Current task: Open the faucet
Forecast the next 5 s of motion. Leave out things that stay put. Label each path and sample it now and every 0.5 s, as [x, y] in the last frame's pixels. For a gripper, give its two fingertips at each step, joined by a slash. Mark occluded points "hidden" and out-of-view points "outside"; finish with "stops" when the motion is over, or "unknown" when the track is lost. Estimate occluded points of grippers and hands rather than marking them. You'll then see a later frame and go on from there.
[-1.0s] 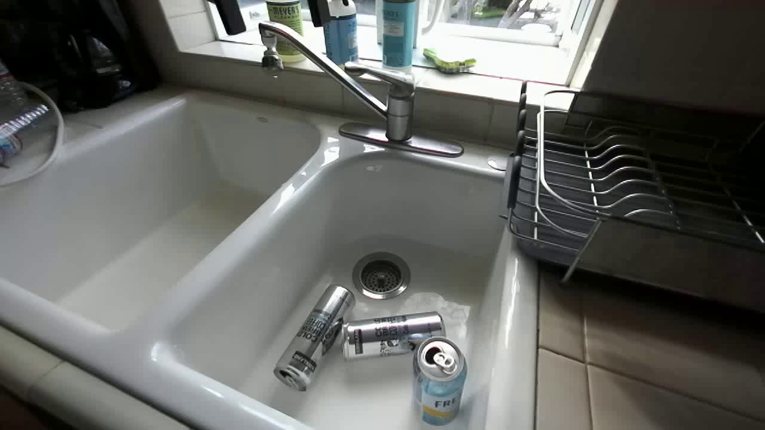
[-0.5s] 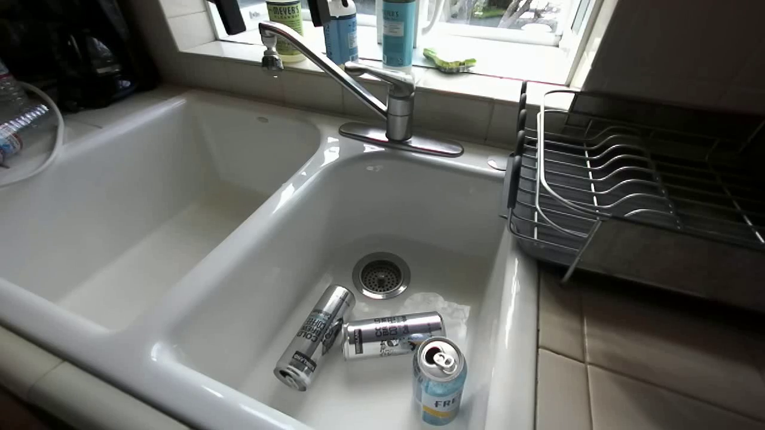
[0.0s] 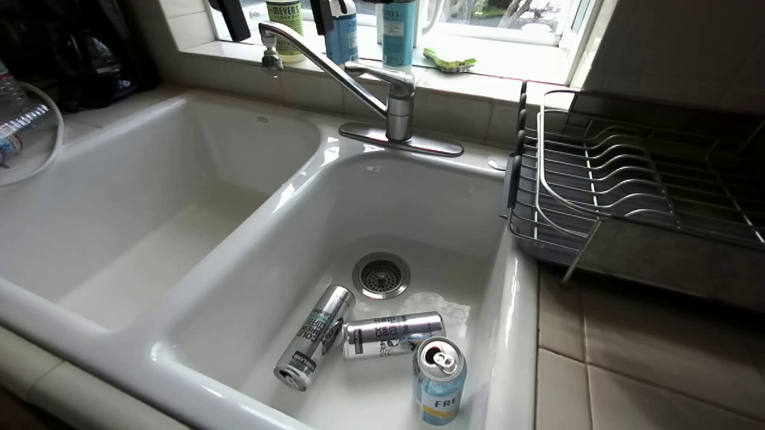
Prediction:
gripper: [329, 36]/[250, 43] [358, 70]/[287, 72] [369, 109]/[306, 100] [362, 115]/[334, 109] [349, 95]/[348, 95] [352, 81]/[352, 81] [354, 77]/[354, 77] [360, 66]/[359, 66] [361, 63]/[360, 63] [362, 61]/[361, 61] [368, 43]/[367, 43]

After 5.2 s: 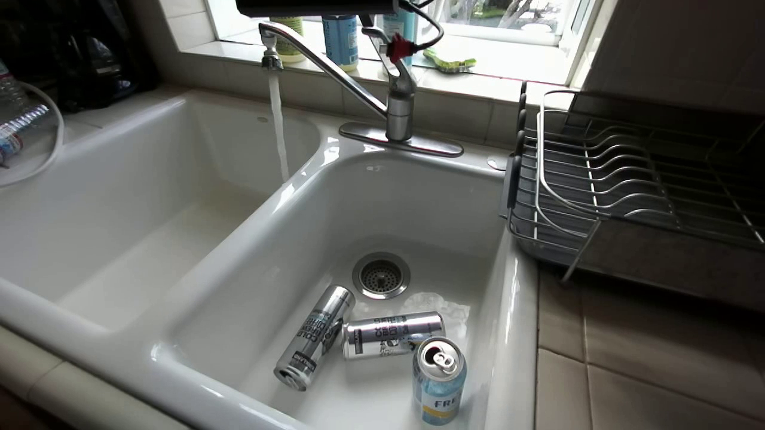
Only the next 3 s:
gripper: [371, 19]/[371, 19] outside outside outside outside [270, 1]/[194, 3] outside

